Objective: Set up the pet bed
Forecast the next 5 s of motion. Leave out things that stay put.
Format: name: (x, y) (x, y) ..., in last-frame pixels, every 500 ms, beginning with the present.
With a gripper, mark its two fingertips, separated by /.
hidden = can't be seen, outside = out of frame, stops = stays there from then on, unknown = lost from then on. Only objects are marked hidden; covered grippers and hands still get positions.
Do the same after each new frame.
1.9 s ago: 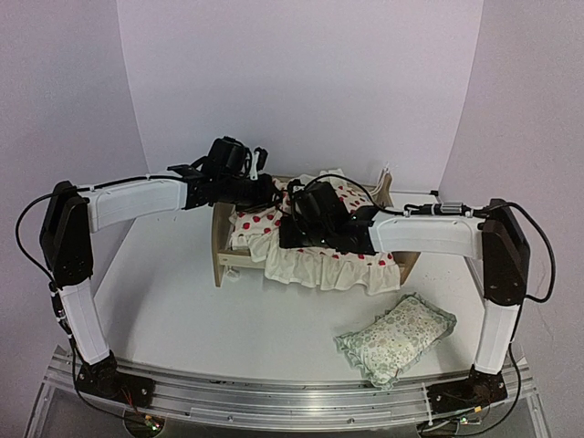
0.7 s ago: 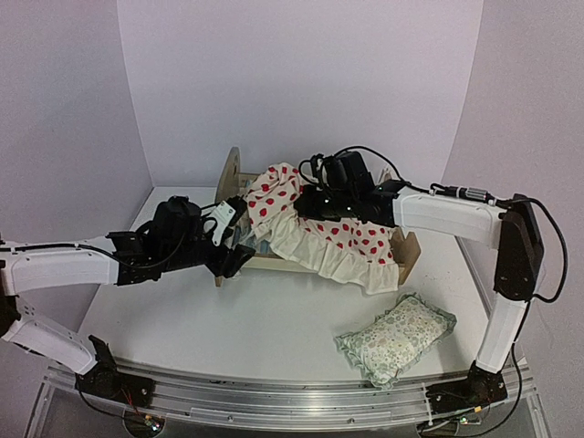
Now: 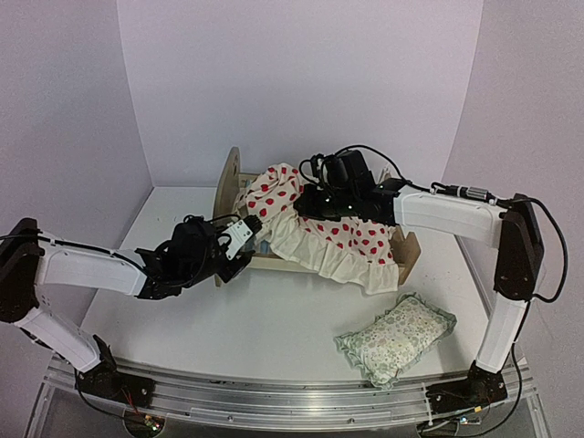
robot's left gripper: (238, 235)/(252, 252) (241, 228)/(253, 242) (246, 237)/(246, 237) (241, 238)/(245, 244) (244, 245)/(247, 249) (244, 242)/(244, 242) (244, 236)/(244, 236) (238, 216)/(238, 216) (235, 214)/(238, 217) (237, 216)/(245, 225) (241, 211)/(247, 218)
robot's right gripper: (297, 206)/(297, 206) (297, 206)/(297, 206) (297, 206)/(297, 206) (297, 207)/(297, 207) (296, 208)/(297, 208) (296, 208)/(297, 208) (293, 210)/(293, 210) (288, 199)/(288, 199) (296, 189)/(296, 189) stops

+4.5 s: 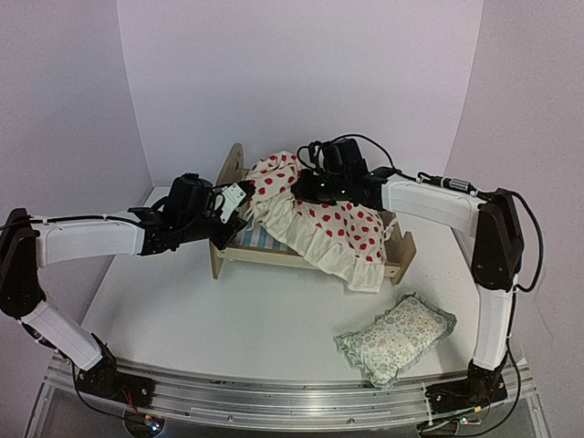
ruffled strawberry-print cushion: (321, 215) (321, 215) (320, 216) (320, 216) (320, 218) (316, 220) (313, 222) (311, 222) stops
robot's left gripper: (237, 216)/(245, 225) (241, 211)/(247, 218) (240, 208)/(245, 214) (235, 212)/(242, 218) (242, 215)/(242, 215) (236, 203)/(236, 203) (232, 213)/(232, 213) (235, 197)/(236, 197) (239, 193)/(241, 193) (239, 189)/(240, 188) (233, 205)/(235, 205)
robot's right gripper: (295, 190)/(295, 190) (294, 190)/(294, 190) (294, 193)/(294, 193) (294, 193)/(294, 193) (294, 194)/(294, 194) (290, 198)/(290, 199) (284, 203)/(284, 203) (279, 205)/(280, 205) (277, 202)/(277, 202) (276, 204)/(276, 204) (275, 207)/(275, 207)

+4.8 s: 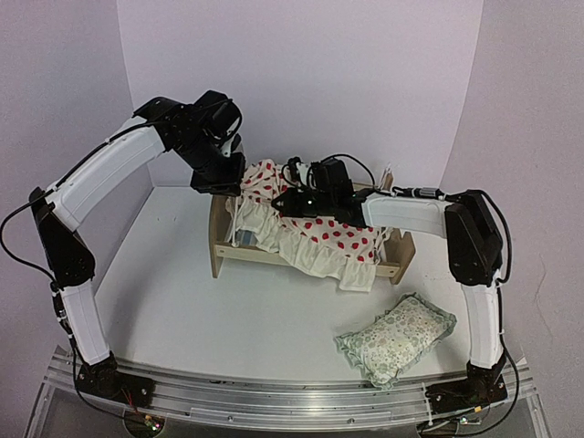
ruffled strawberry-print cushion: (308, 221) (306, 222) (304, 223) (304, 223) (304, 222) (304, 222) (301, 218) (298, 216) stops
robot's left gripper: (238, 196)/(239, 195) (225, 215)/(226, 215) (217, 232)/(220, 232) (217, 238)/(220, 238) (216, 233)/(221, 233) (186, 236)/(210, 238) (171, 234)/(194, 235) (171, 231)/(192, 232) (172, 234)/(192, 236) (169, 244)/(188, 243) (180, 257)/(197, 255)
robot's right gripper: (275, 204)/(276, 204) (271, 208)/(272, 208) (265, 219)/(267, 219) (255, 230)/(278, 224) (261, 265)/(283, 255) (243, 296)/(261, 288) (222, 278)/(241, 272) (216, 273)/(237, 265) (223, 266)/(230, 264) (234, 273)/(234, 273) (241, 288)/(242, 288)

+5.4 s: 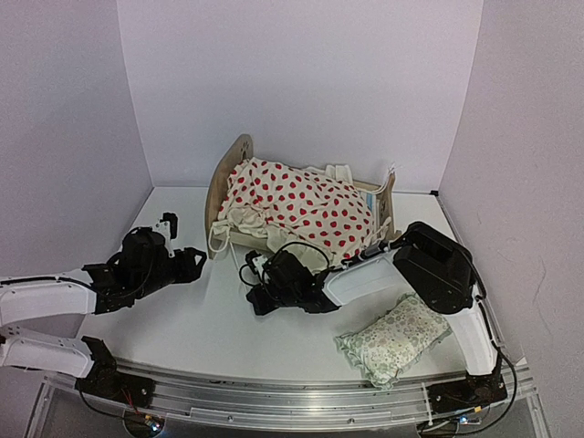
robot's left gripper: (188, 258)/(205, 256) (197, 248)/(210, 245) (213, 243)/(223, 240) (218, 243)/(218, 243) (202, 254)/(212, 249) (209, 242)/(226, 241) (207, 241)/(216, 241) (212, 247)/(212, 247) (213, 271)/(213, 271) (209, 285)/(212, 283) (217, 253)/(235, 252)

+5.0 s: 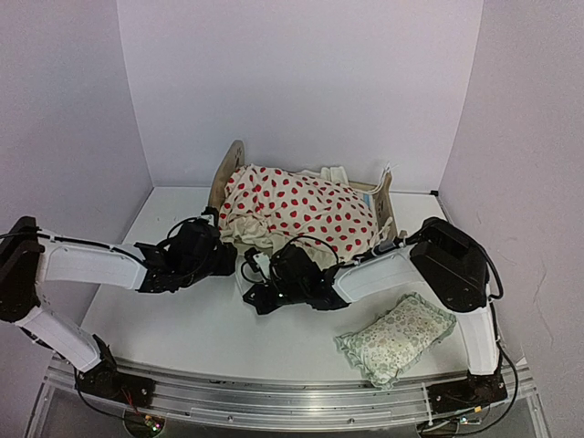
robot's left gripper: (217, 253)/(235, 252) (207, 255)/(222, 256) (181, 247)/(198, 245) (183, 261)/(194, 257) (191, 259)/(201, 255) (202, 257)/(213, 253) (211, 257)/(220, 255) (216, 254)/(223, 253) (221, 251)/(221, 251) (217, 246)/(217, 246) (219, 245)/(219, 245)
robot's right gripper: (246, 299)/(246, 299) (247, 299)/(247, 299) (229, 272)/(229, 272) (230, 266)/(230, 266) (228, 261)/(228, 261) (236, 258)/(236, 258) (238, 264)/(239, 264) (232, 261)/(232, 261) (229, 255)/(229, 255) (225, 242)/(225, 242) (220, 253)/(221, 253)

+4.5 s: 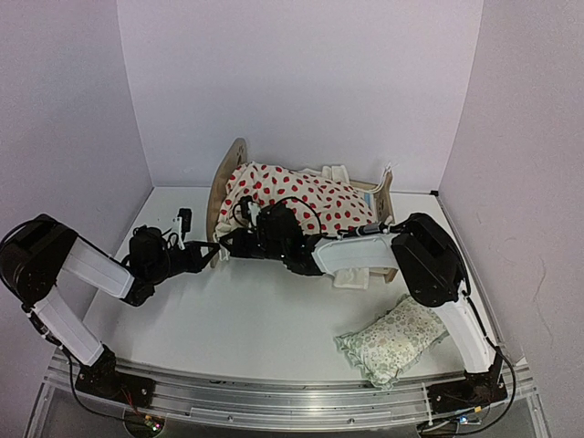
robot's left gripper: (218, 246)/(218, 246) (218, 245)/(218, 245) (226, 236)/(229, 236) (218, 236)/(237, 235) (201, 229)/(225, 227) (195, 232)/(216, 242) (198, 235)/(215, 253) (198, 230)/(214, 249) (201, 232)/(213, 248) (206, 232)/(217, 246) (208, 230)/(218, 243)

